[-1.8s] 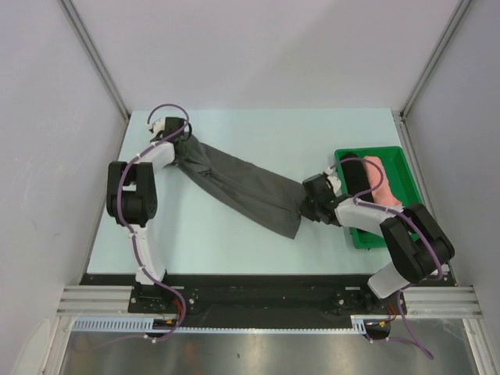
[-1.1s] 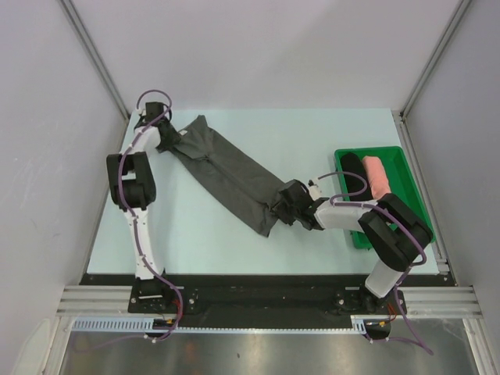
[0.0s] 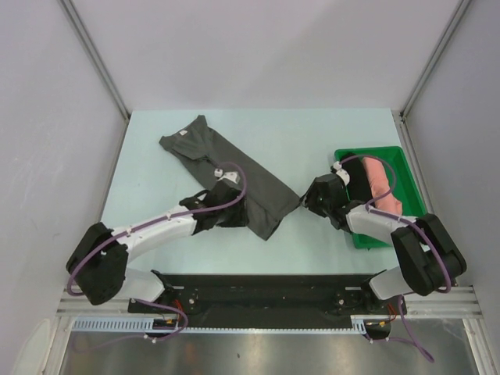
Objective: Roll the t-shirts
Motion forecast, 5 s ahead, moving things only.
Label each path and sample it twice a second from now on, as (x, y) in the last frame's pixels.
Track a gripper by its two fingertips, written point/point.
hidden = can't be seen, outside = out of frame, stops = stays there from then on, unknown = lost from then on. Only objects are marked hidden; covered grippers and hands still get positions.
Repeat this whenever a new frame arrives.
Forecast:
dark grey t-shirt: (230, 175) (230, 175) (230, 175) (235, 181) (240, 188) (241, 189) (241, 190) (241, 190) (241, 190) (236, 184) (234, 182)
robot's left gripper: (234, 221)/(248, 220) (259, 228)/(272, 232) (265, 233)/(273, 237) (271, 238)/(271, 238) (277, 247)/(283, 252) (280, 254)/(287, 259) (280, 249)/(288, 255) (275, 249)/(282, 255) (281, 247)/(281, 247) (271, 236)/(271, 236) (264, 232)/(264, 232)
robot's right gripper: (301, 199)/(311, 204) (298, 200)/(306, 204) (299, 200)/(302, 202) (305, 199)/(306, 199) (312, 203)/(320, 205) (314, 217)/(321, 219) (313, 216)/(317, 217) (312, 217)/(315, 218) (314, 216)/(314, 216) (303, 199)/(303, 199) (291, 188)/(291, 188)

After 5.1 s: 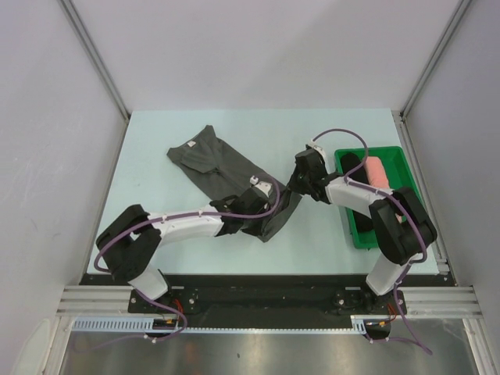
robot's left gripper: (262, 229)/(262, 229) (255, 225)/(257, 226) (251, 218)/(259, 220) (254, 224)/(262, 227) (258, 227)/(259, 227) (258, 226)/(258, 226) (256, 223)/(256, 223) (252, 217)/(252, 217) (247, 221)/(247, 221) (246, 225)/(246, 225) (243, 214)/(251, 216)
robot's right gripper: (289, 185)/(289, 185) (284, 183)/(288, 185) (291, 179)/(296, 181) (290, 186)/(297, 187) (290, 188)/(294, 188) (288, 185)/(293, 186) (288, 189)/(291, 190) (285, 179)/(285, 179) (285, 186)/(295, 188) (291, 178)/(298, 180) (294, 191)/(296, 192)

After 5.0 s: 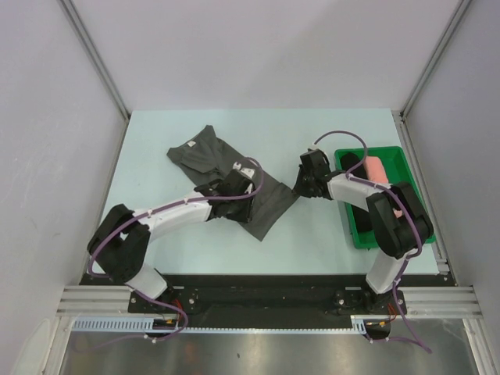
robot's left gripper: (241, 216)/(250, 218) (272, 209)/(272, 209) (274, 207)/(274, 207) (270, 206)/(270, 206) (270, 204)/(270, 204) (268, 209)/(268, 209) (267, 211)/(267, 211) (266, 207)/(273, 209) (264, 211)/(266, 211) (260, 214)/(261, 214) (254, 211)/(263, 213)
robot's right gripper: (294, 191)/(296, 192) (305, 183)/(307, 184) (298, 184)/(300, 184) (286, 193)/(288, 194) (287, 193)/(289, 193) (288, 193)/(289, 193) (289, 190)/(291, 191) (292, 188)/(296, 190) (284, 193)/(287, 194) (277, 202)/(279, 202) (287, 189)/(293, 192)

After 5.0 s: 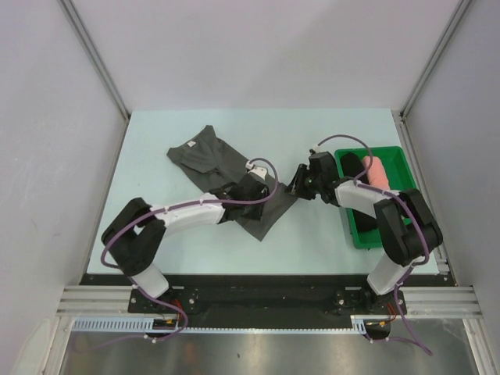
dark grey t-shirt: (233, 180) (233, 180) (233, 180) (233, 180) (233, 180) (237, 186) (243, 190) stops
robot's left gripper: (254, 211)/(262, 213) (259, 231)/(270, 236) (257, 231)/(266, 236) (258, 233)/(268, 238) (261, 235)/(262, 236) (271, 240)/(271, 240) (275, 247)/(275, 247) (272, 245)/(272, 245) (274, 245)/(274, 245) (275, 245)/(275, 245) (271, 232)/(282, 238)
robot's right gripper: (286, 191)/(291, 193) (299, 195)/(306, 198) (297, 196)/(303, 199) (297, 196)/(301, 197) (298, 197)/(299, 197) (307, 197)/(307, 197) (315, 203)/(315, 203) (304, 198)/(313, 201) (301, 198)/(315, 203) (304, 202)/(313, 205) (309, 204)/(309, 204)

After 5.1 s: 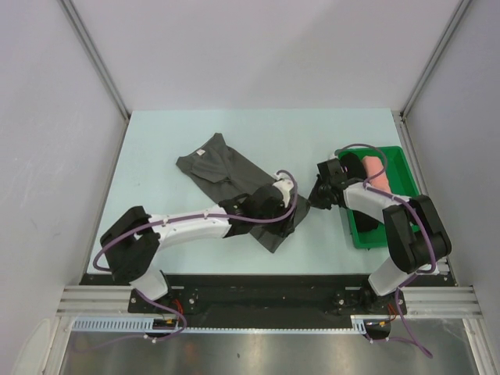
robot's left gripper: (281, 223)/(293, 229) (284, 222)/(295, 229) (287, 224)/(296, 230) (288, 225)/(289, 226) (285, 223)/(285, 223) (279, 221)/(279, 221) (276, 221)/(276, 221) (276, 222)/(276, 222) (273, 222)/(276, 222) (268, 218)/(276, 220) (263, 231)/(276, 236)
robot's right gripper: (309, 203)/(309, 203) (308, 202)/(308, 202) (308, 204)/(308, 204) (308, 204)/(308, 204) (305, 183)/(317, 189) (300, 200)/(306, 202) (294, 207)/(297, 208) (290, 206)/(292, 206) (289, 204)/(291, 205) stops

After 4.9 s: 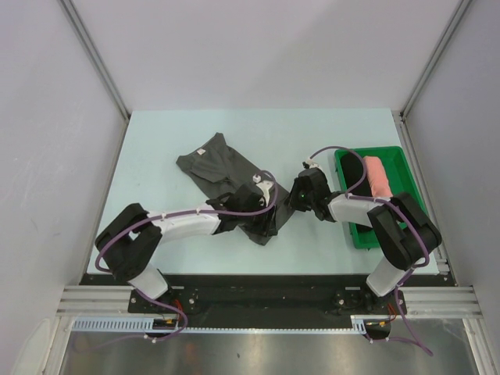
robot's left gripper: (264, 228)/(276, 232) (261, 234)/(273, 239) (263, 238)/(263, 238) (259, 238)/(259, 238) (266, 244)/(266, 244) (260, 240)/(264, 240) (254, 229)/(266, 233) (255, 238)/(268, 245) (263, 240)/(265, 241) (256, 237)/(256, 237) (261, 240)/(261, 240)
robot's right gripper: (286, 202)/(288, 202) (286, 202)/(288, 202) (286, 201)/(288, 202) (286, 201)/(289, 201) (288, 197)/(291, 198) (288, 197)/(291, 198) (288, 196)/(291, 197) (288, 196)/(290, 197) (288, 196)/(290, 196) (288, 195)/(290, 196) (286, 192)/(294, 194)

